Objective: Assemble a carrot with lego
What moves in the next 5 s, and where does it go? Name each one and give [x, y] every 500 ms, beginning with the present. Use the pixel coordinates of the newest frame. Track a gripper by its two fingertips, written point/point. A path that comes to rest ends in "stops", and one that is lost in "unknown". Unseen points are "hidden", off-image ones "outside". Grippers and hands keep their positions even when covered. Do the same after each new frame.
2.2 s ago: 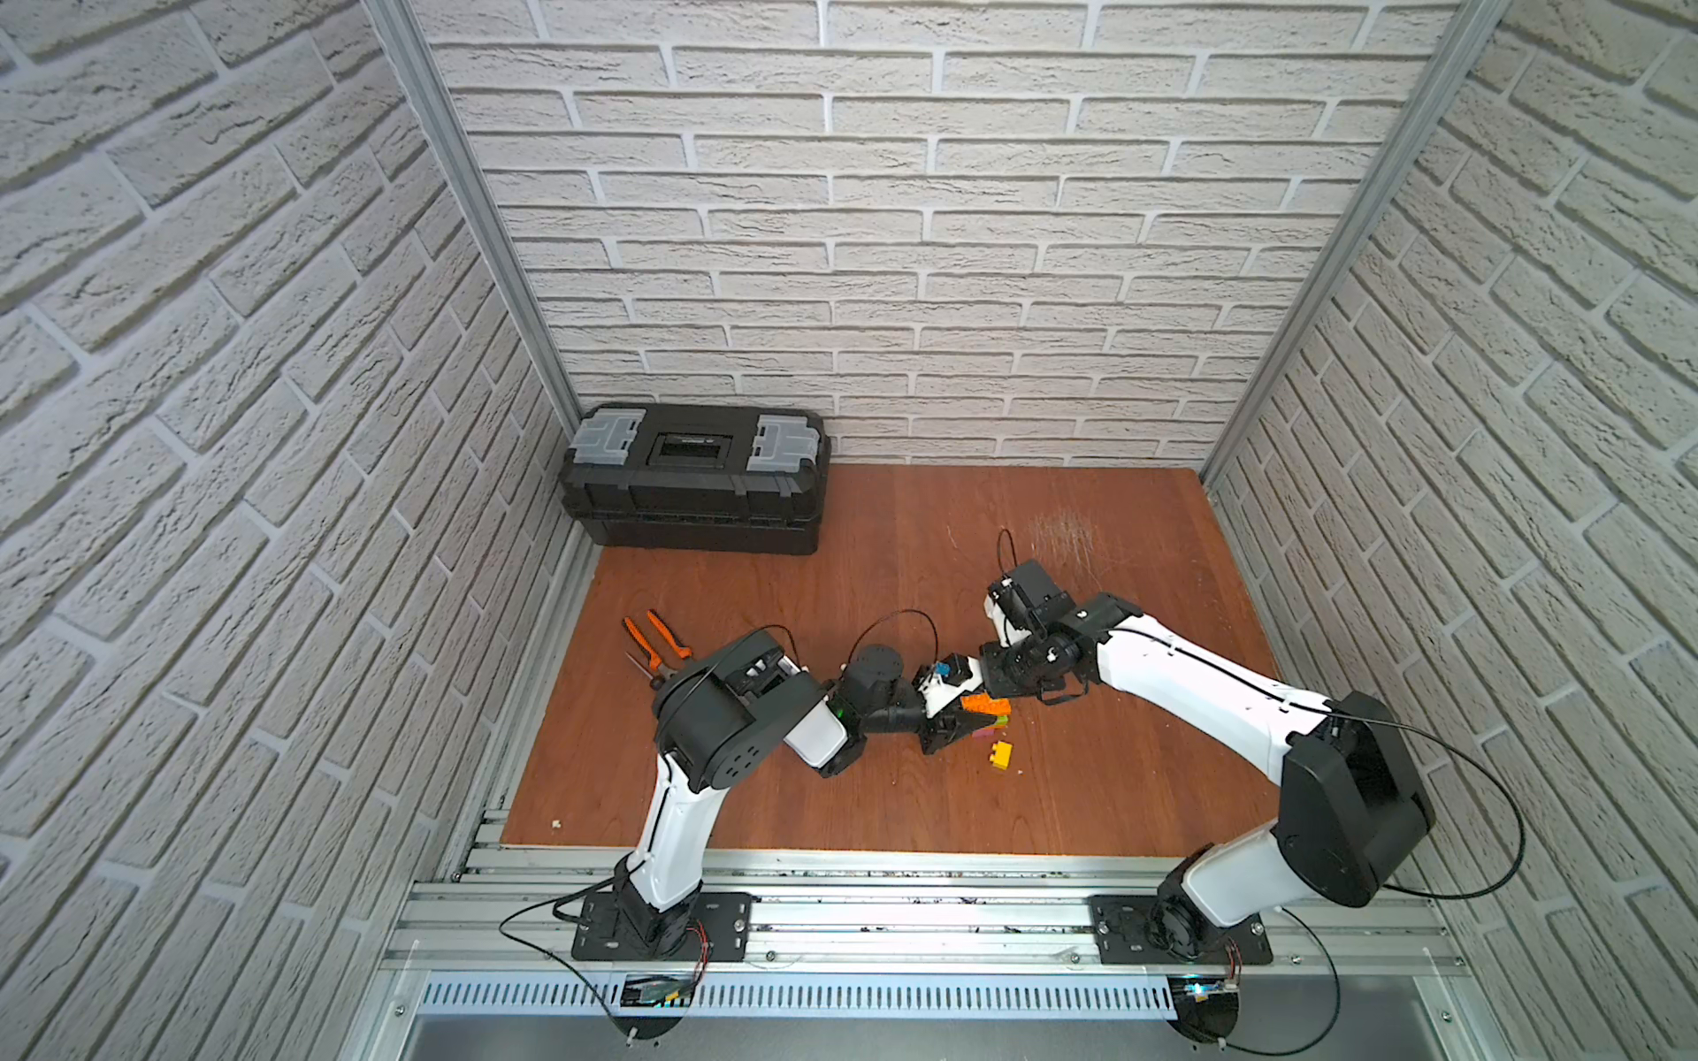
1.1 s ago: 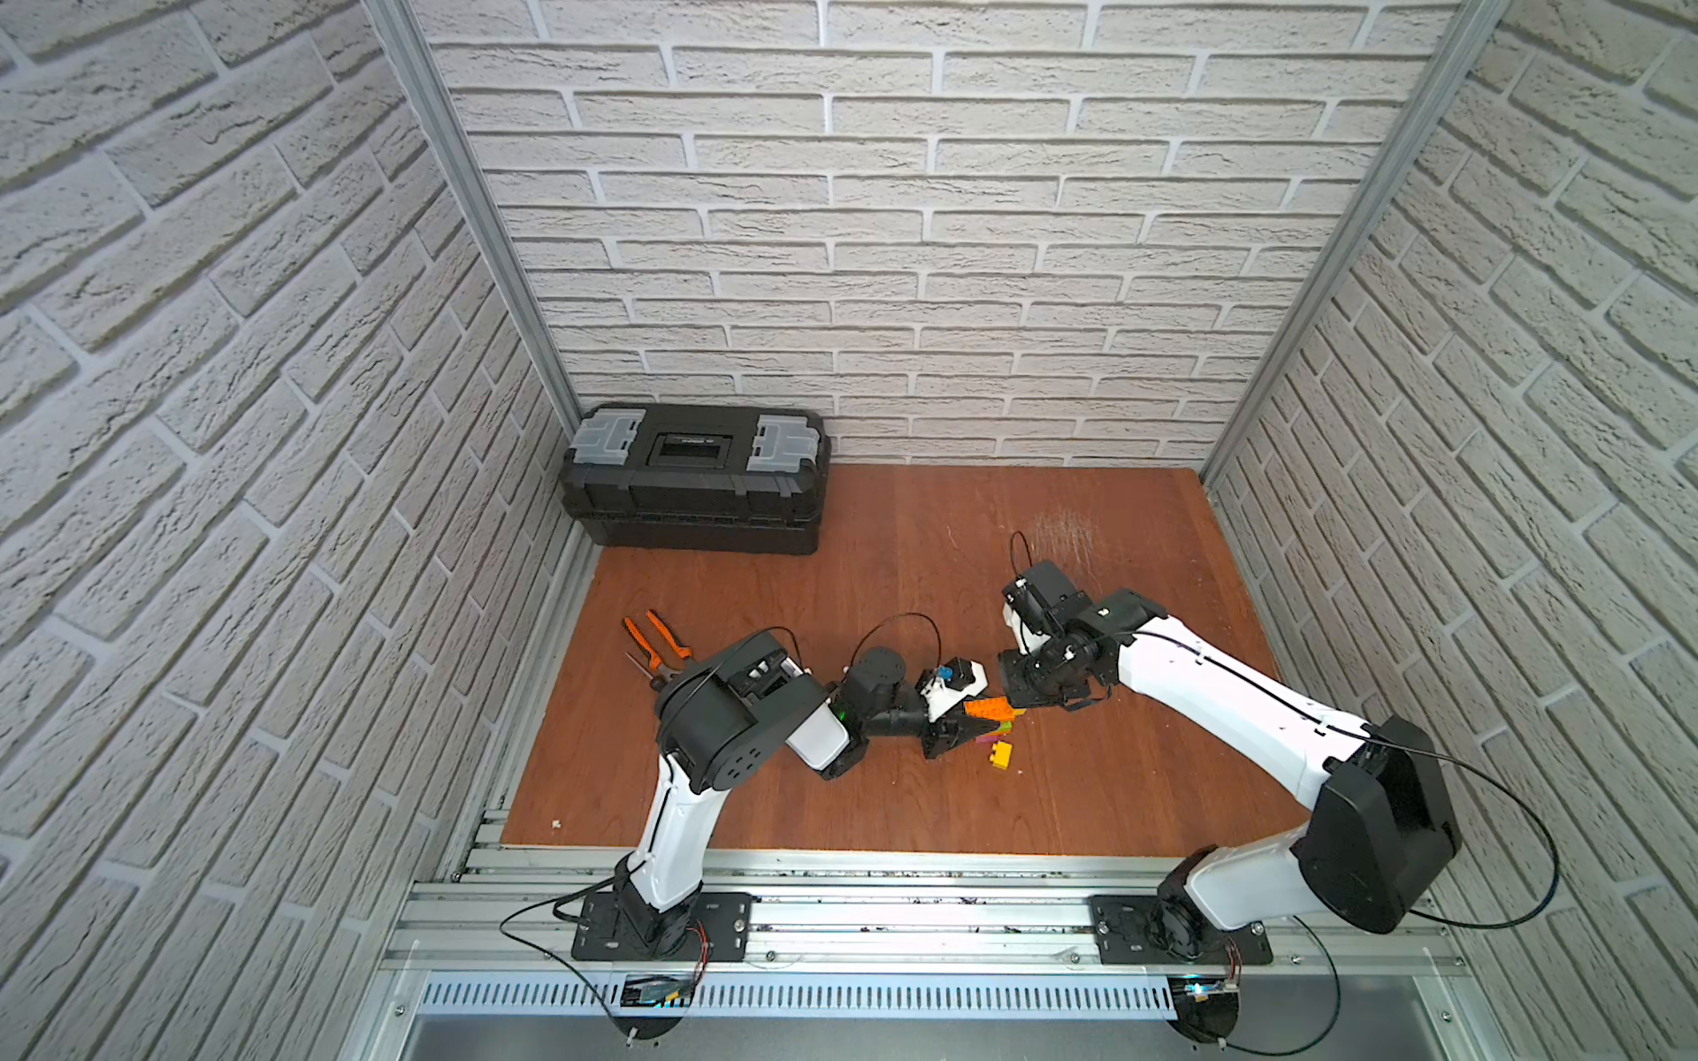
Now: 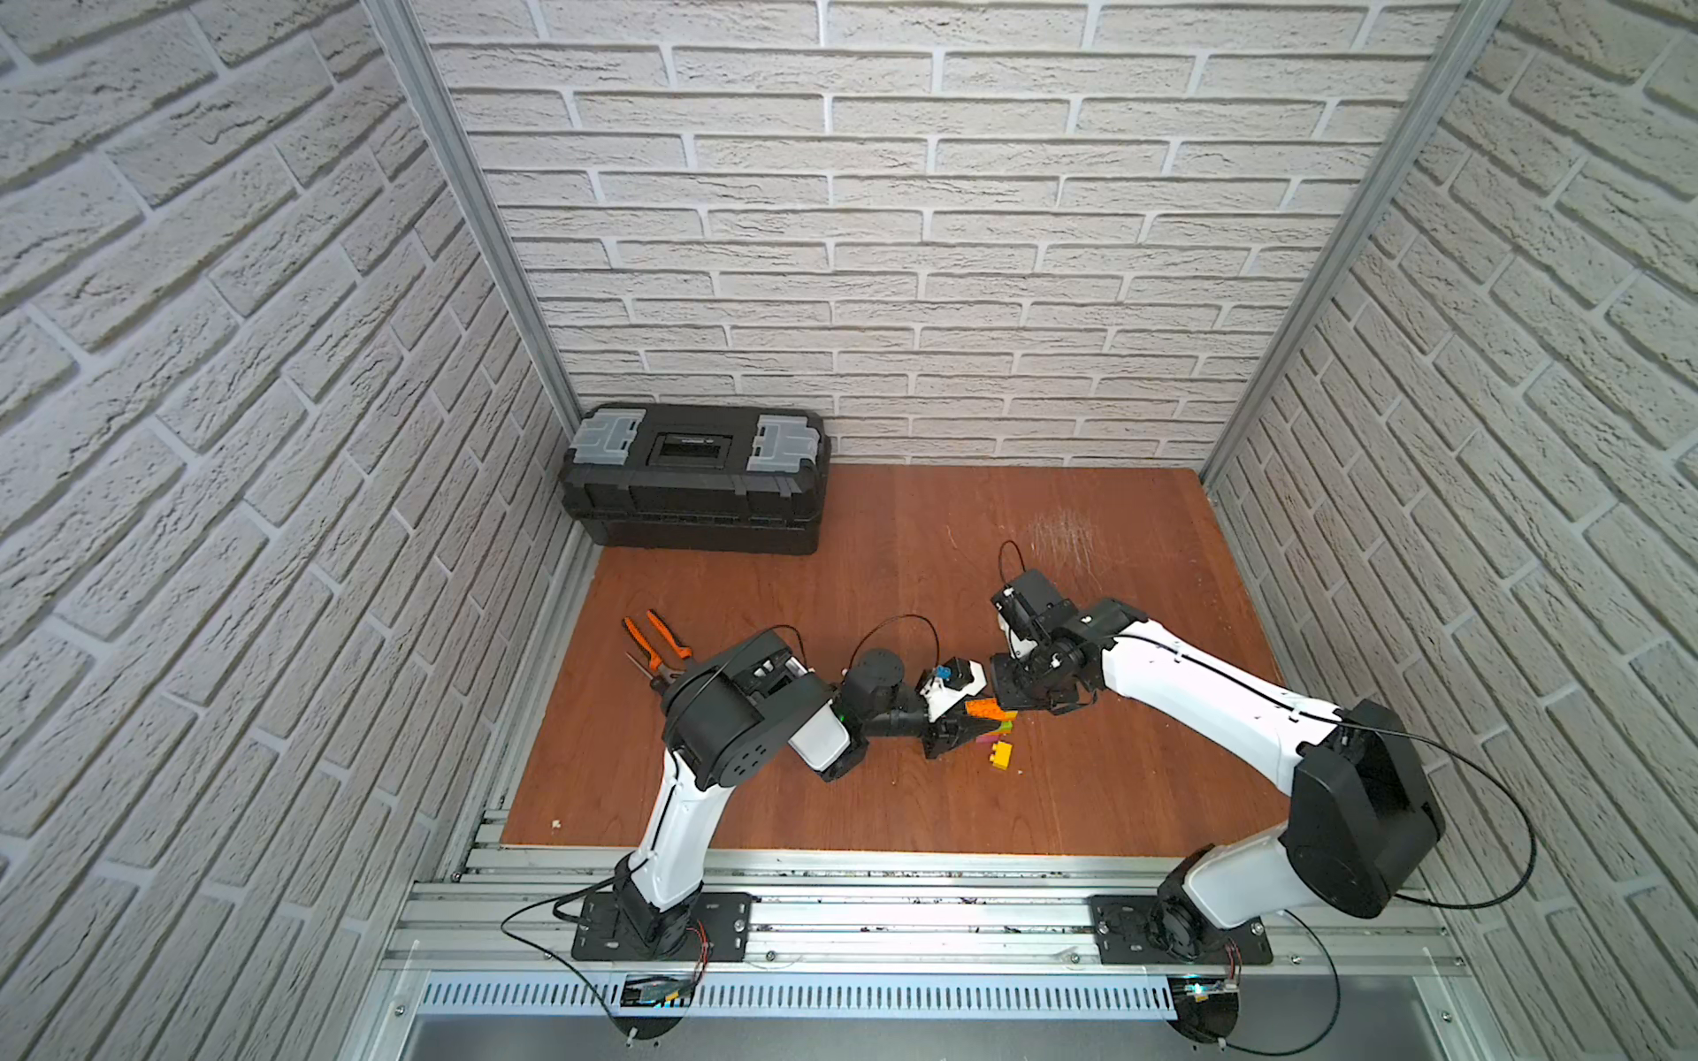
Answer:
robot's left gripper: [990, 703]/[996, 726] [987, 701]/[993, 723] [985, 700]/[992, 723] [973, 703]/[990, 760] [961, 709]/[980, 771] [929, 696]/[961, 763] [860, 651]/[917, 707] [821, 662]/[883, 699] [822, 671]/[883, 706] stops
robot's right gripper: [1002, 698]/[1011, 697] [996, 694]/[1005, 694] [987, 693]/[1017, 692] [1001, 664]/[1036, 663] [1058, 738]/[1087, 737] [1020, 775]/[1054, 779] [997, 766]/[1032, 771] [991, 757]/[1026, 761] [1003, 761]/[1024, 764] [1021, 756]/[1058, 757] [1008, 756]/[1046, 761]

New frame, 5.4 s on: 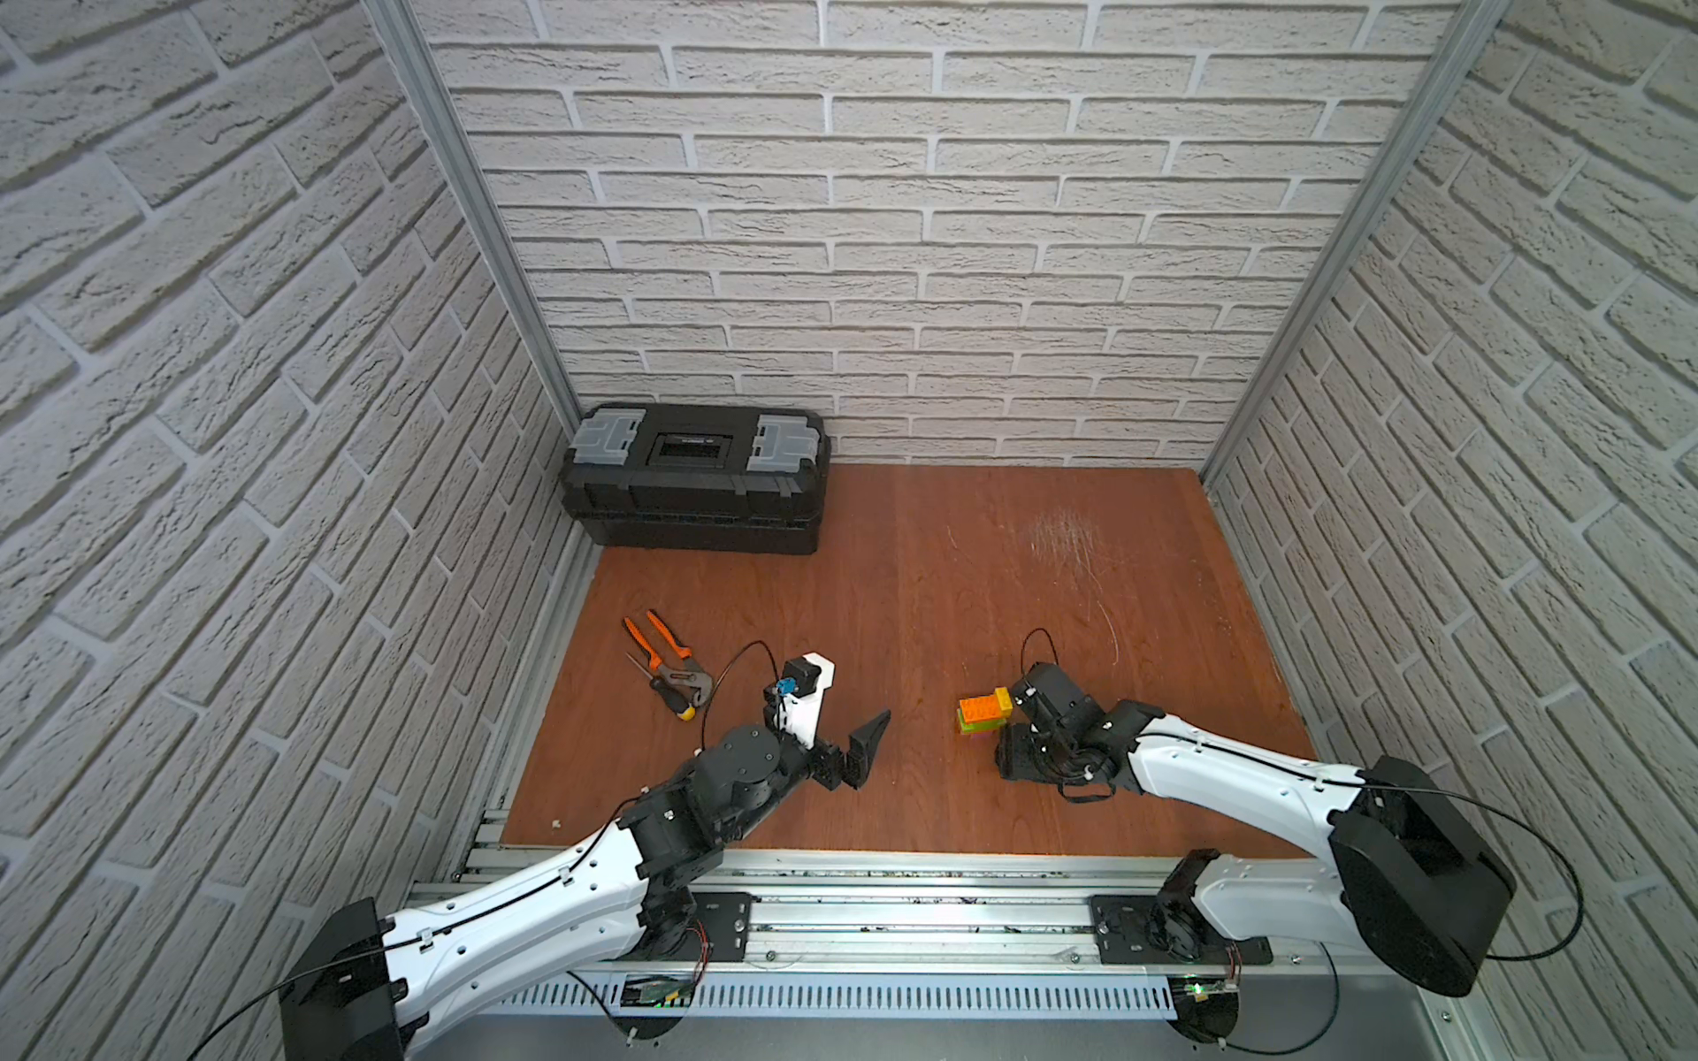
small yellow lego brick: hidden hidden hidden [1051, 668] [1036, 646] [1028, 623] [1025, 617] stops
robot's left gripper: [826, 678]/[886, 713] [827, 680]/[887, 716] [833, 685]/[893, 722] [854, 676]/[913, 721] [933, 643]/[995, 687] [971, 628]/[1035, 650] [989, 632]/[1035, 643] [1013, 626]/[1051, 635] [1014, 618]/[1033, 622] stops
robot's right gripper: [997, 758]/[1038, 762] [1006, 754]/[1033, 756] [1016, 758]/[1033, 760] [1035, 695]/[1051, 701] [1025, 646]/[1033, 662] [1036, 610]/[1042, 627] stops

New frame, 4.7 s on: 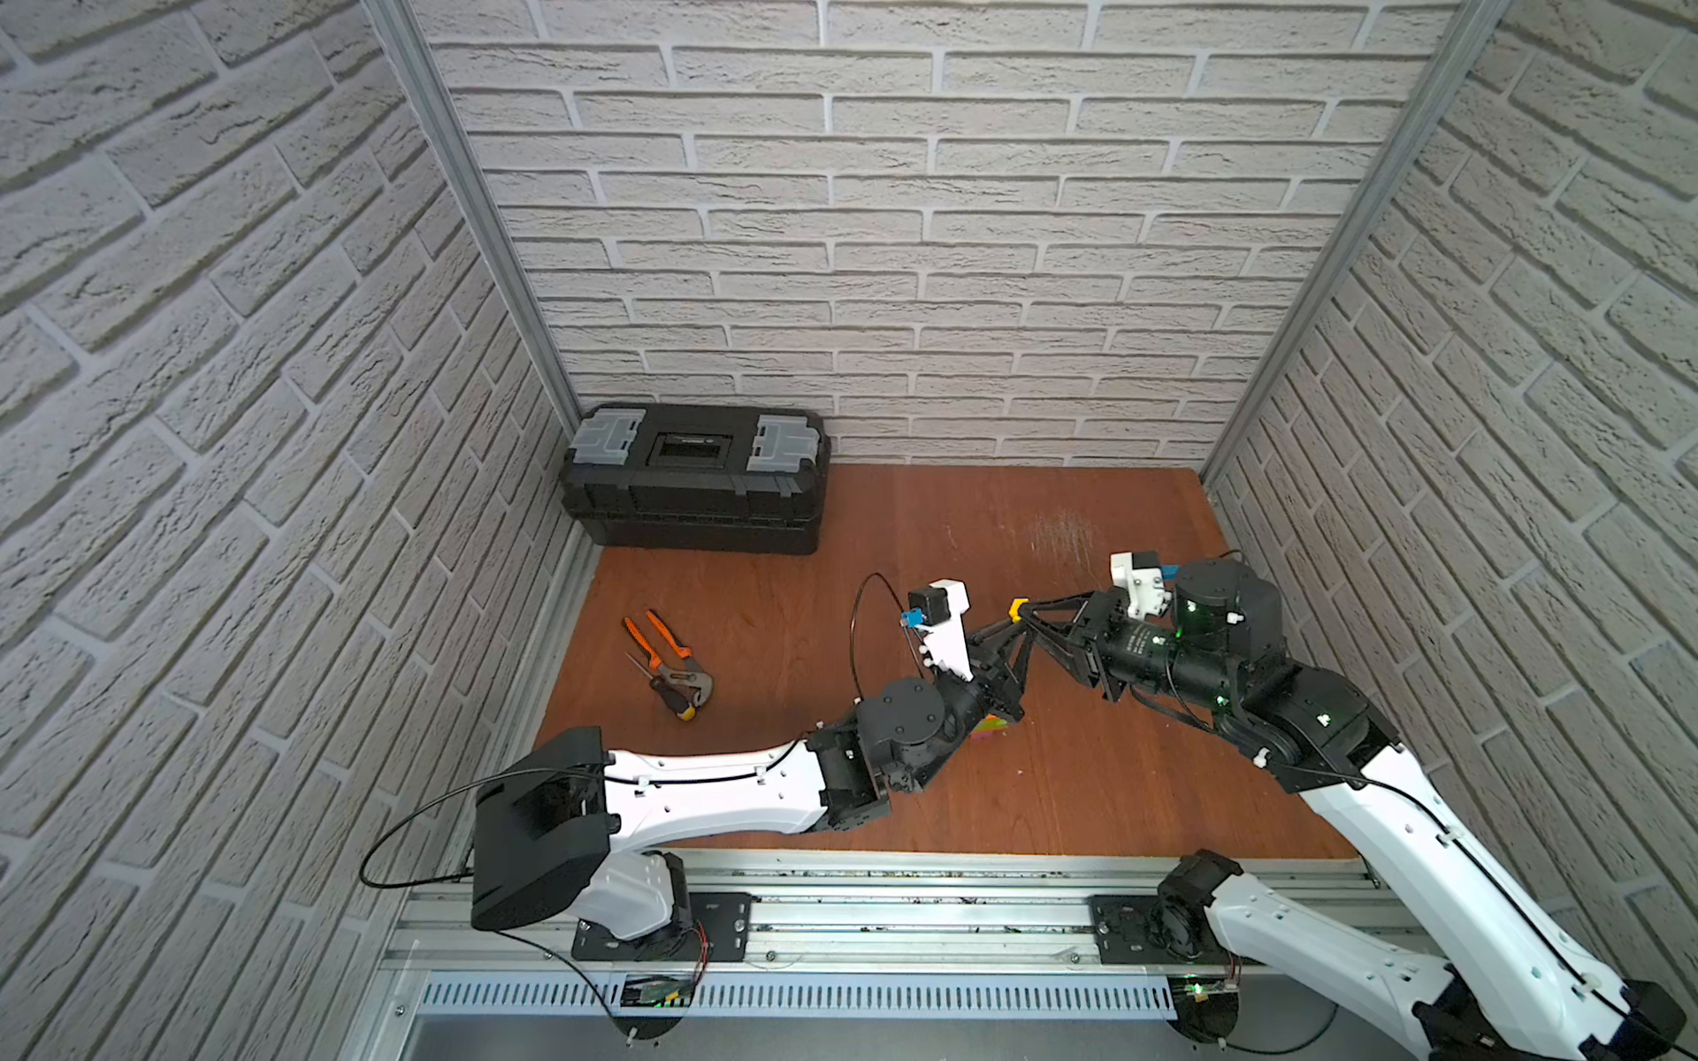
small yellow lego brick: [1019, 610] [996, 612] [898, 622] [857, 656] [865, 679] stops
robot's left gripper: [1019, 616]/[1032, 619] [1014, 621]/[1027, 623] [903, 625]/[916, 623] [852, 678]/[864, 672] [860, 691]/[870, 686] [860, 691]/[871, 685] stops
robot's right gripper: [1022, 612]/[1028, 627] [1023, 620]/[1039, 646] [1030, 603]/[1067, 582] [986, 691]/[996, 648] [987, 696]/[994, 653] [981, 710]/[988, 671] [981, 719]/[989, 683] [978, 717]/[987, 685] [973, 724]/[985, 702] [980, 700]/[998, 678] [976, 714]/[996, 695]

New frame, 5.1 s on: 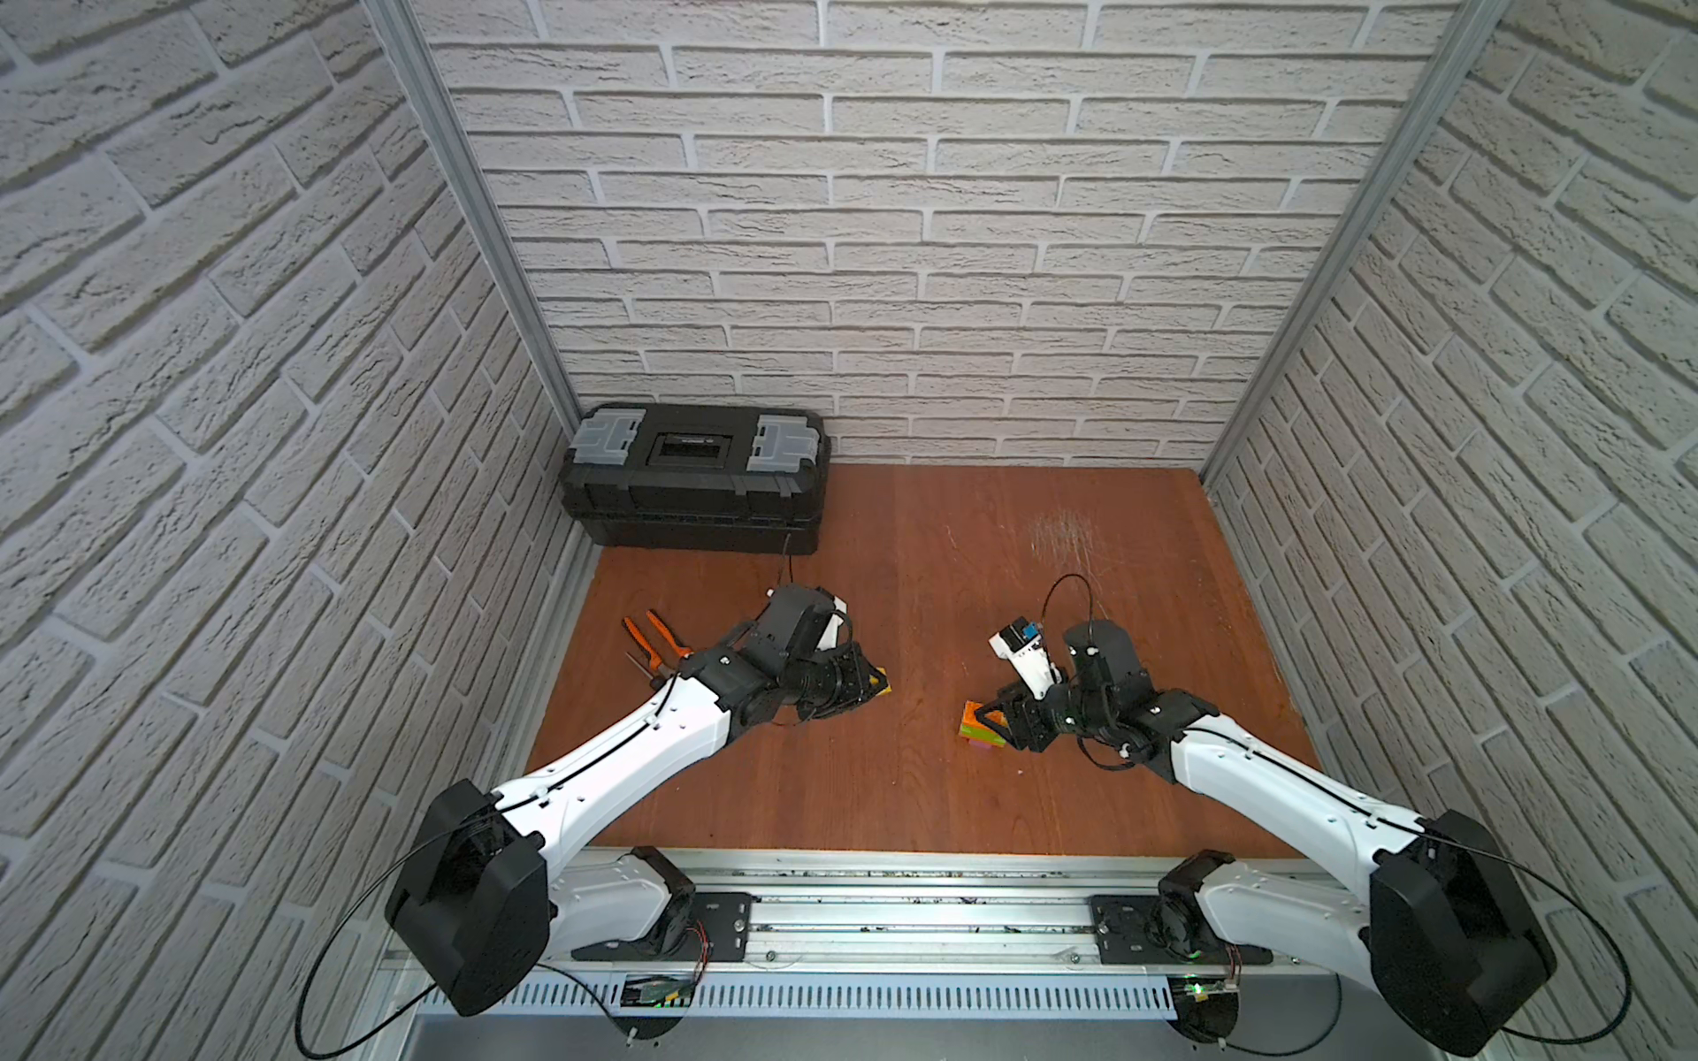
orange, yellow and green lego assembly: [984, 724] [984, 724] [986, 724] [991, 725] [995, 726] [987, 729] [957, 738] [938, 744] stops
small yellow lego brick: [878, 684] [882, 683] [890, 682] [907, 682] [924, 682] [939, 689] [933, 715] [919, 728] stops
robot's left gripper: [873, 687]/[884, 682] [877, 685]/[887, 680] [871, 677]/[881, 673] [876, 669]/[886, 666] [902, 673]/[912, 673] [929, 694]/[939, 695] [938, 714]/[947, 716] [914, 735]/[924, 738] [911, 724]/[922, 727] stops
robot's right gripper: [976, 716]/[997, 698] [974, 732]/[995, 714] [969, 740]/[994, 719] [985, 732]/[1012, 717] [990, 731]/[1007, 722] [981, 734]/[996, 724] [948, 755]/[962, 739] [930, 760]/[943, 742] [931, 762]/[944, 744] [937, 780]/[958, 749] [944, 789]/[976, 744]

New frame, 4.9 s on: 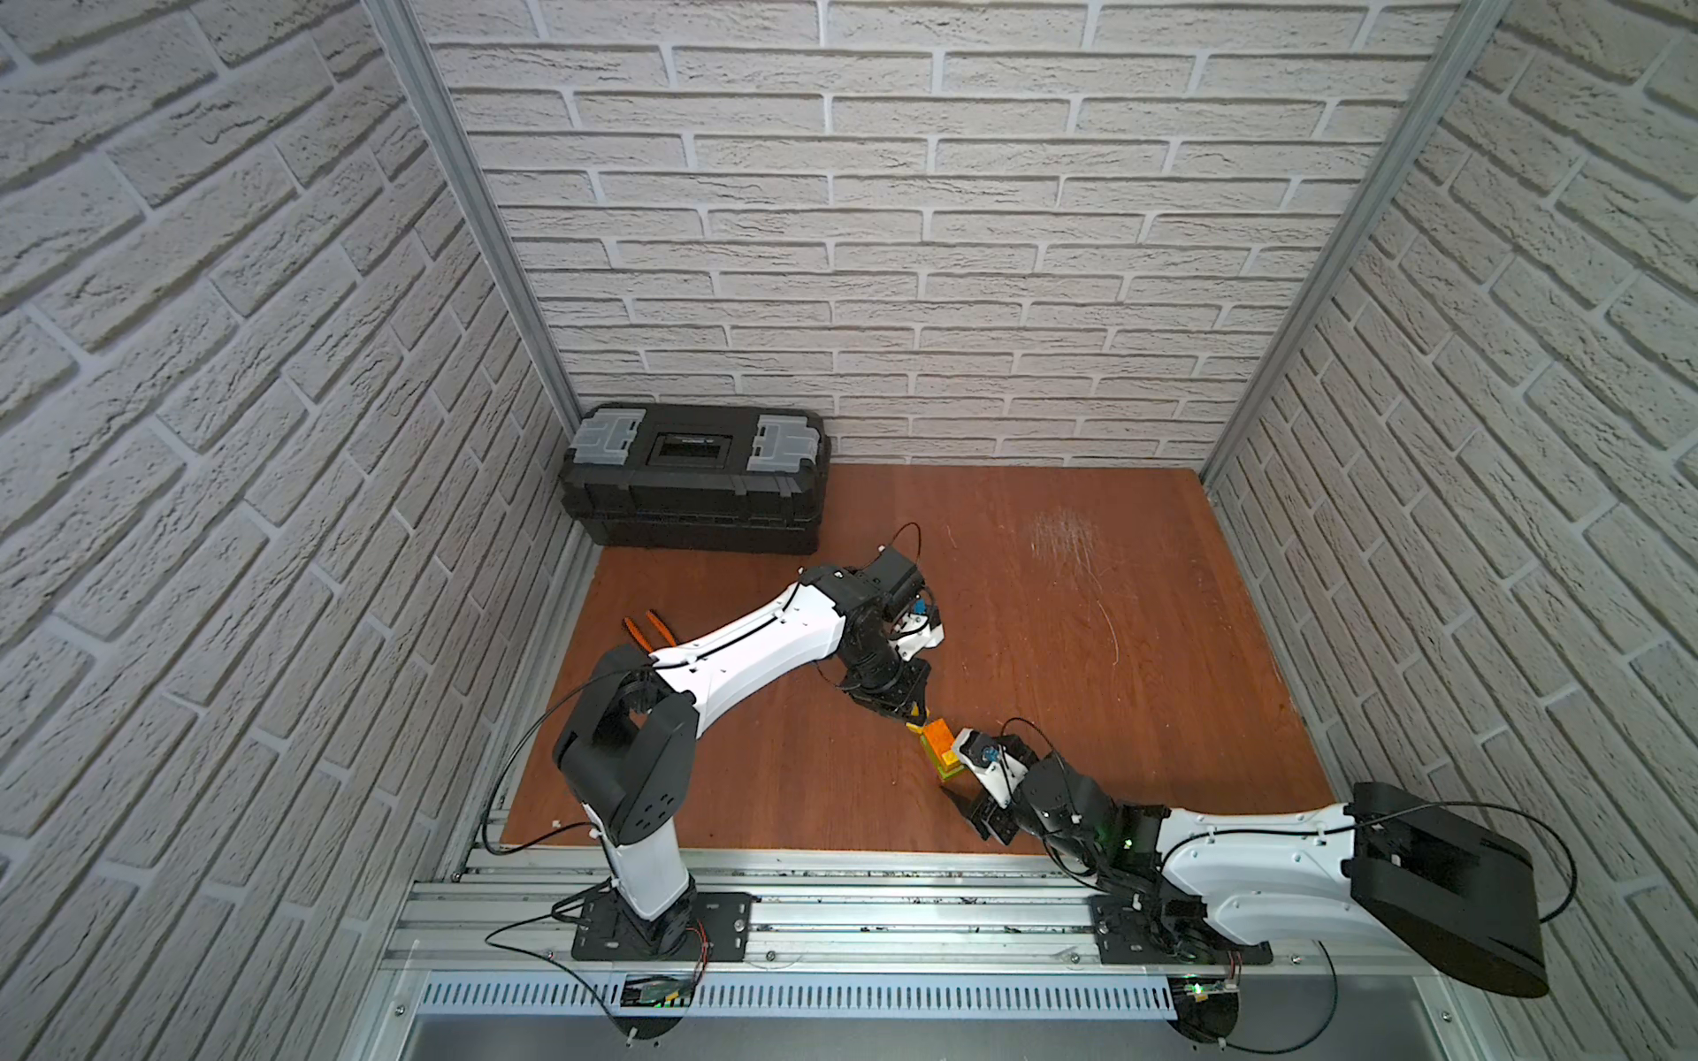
small yellow lego brick: [915, 721] [889, 692] [889, 699] [896, 708] [902, 713] [902, 712] [908, 714] [919, 717] [928, 724] stops
robot's left gripper: [911, 718]/[922, 721] [886, 690]/[897, 692] [886, 697]/[897, 698] [894, 707]/[905, 709] [898, 707]/[909, 708] [900, 709]/[911, 711] [906, 707]/[916, 709] [914, 716]/[925, 719] [926, 726]/[936, 729] stops
robot's right gripper: [943, 790]/[973, 745] [933, 774]/[966, 733] [926, 769]/[959, 732] [928, 755]/[959, 725] stops

